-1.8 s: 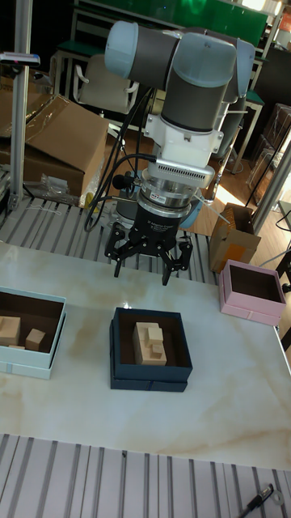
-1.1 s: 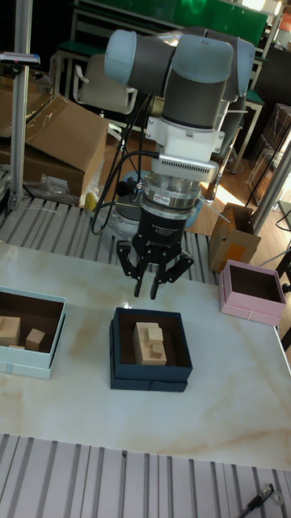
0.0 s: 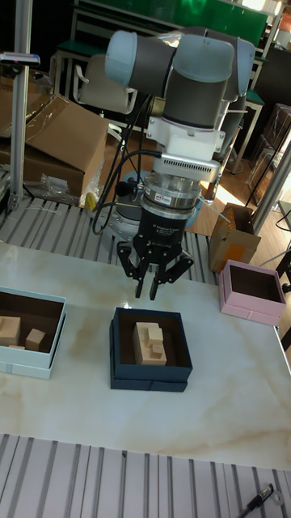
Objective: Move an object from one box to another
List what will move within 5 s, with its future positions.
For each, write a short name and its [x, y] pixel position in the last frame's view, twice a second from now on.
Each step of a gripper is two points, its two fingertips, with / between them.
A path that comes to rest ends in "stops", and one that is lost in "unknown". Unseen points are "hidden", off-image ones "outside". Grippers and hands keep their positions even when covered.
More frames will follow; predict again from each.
light wooden cube: [154, 337] [154, 337] [154, 337] [154, 337] [154, 337] [154, 337] [154, 337] [154, 337] [154, 337] [155, 335] [162, 321]
black two-finger gripper: [137, 297]/[152, 300] [138, 295]/[154, 297] [141, 294]/[157, 297] [143, 295]/[163, 297] [144, 312]/[167, 314] [145, 329]/[170, 331] [144, 340]/[171, 342] [144, 340]/[171, 342] [143, 342]/[168, 344] [145, 340]/[164, 343] [154, 325]/[171, 328]

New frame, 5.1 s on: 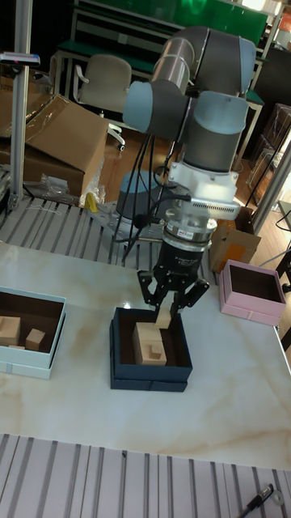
light wooden cube: [164, 318] [150, 309] [137, 303] [104, 300] [74, 301] [45, 304] [25, 312] [21, 316] [20, 315] [18, 315] [17, 316]
black two-finger gripper: [156, 322]/[173, 325] [141, 312]/[160, 314] [127, 305]/[147, 307] [94, 304]/[115, 305] [64, 305]/[85, 306] [34, 307]/[56, 309] [14, 315]/[35, 317] [10, 320]/[32, 322] [9, 319]/[30, 321] [8, 319]/[29, 321] [6, 320]/[27, 322]

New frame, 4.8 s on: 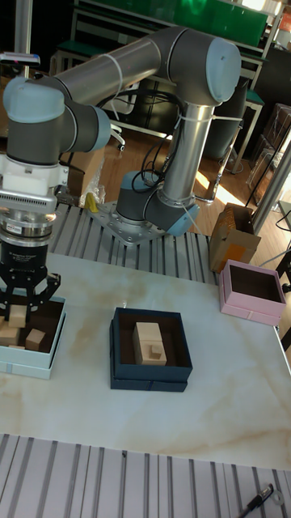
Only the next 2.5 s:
black two-finger gripper: [7, 320]/[28, 322] [5, 320]/[26, 322] [4, 319]/[25, 321] [3, 318]/[26, 319] [2, 316]/[27, 318] [0, 308]/[31, 310]

